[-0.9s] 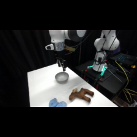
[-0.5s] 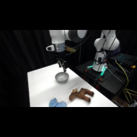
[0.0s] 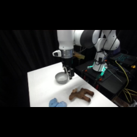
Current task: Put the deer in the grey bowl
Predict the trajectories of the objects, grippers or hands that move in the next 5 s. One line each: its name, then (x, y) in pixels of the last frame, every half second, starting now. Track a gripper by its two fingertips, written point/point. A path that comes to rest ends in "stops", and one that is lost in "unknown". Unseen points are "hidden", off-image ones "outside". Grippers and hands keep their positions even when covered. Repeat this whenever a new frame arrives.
brown plush deer: (81, 95) (81, 95) (81, 95) (81, 95) (78, 92) (74, 81) (66, 74) (58, 68) (57, 71) (59, 75) (59, 76)
gripper: (66, 73)/(71, 79) (72, 83)/(77, 90) (76, 90)/(81, 98) (78, 94)/(81, 99) (78, 93)/(79, 95) (73, 82)/(74, 83) (66, 75)/(66, 76) (57, 68)/(58, 70) (57, 72)/(57, 73) (58, 75)/(58, 77) (57, 73)/(58, 76)

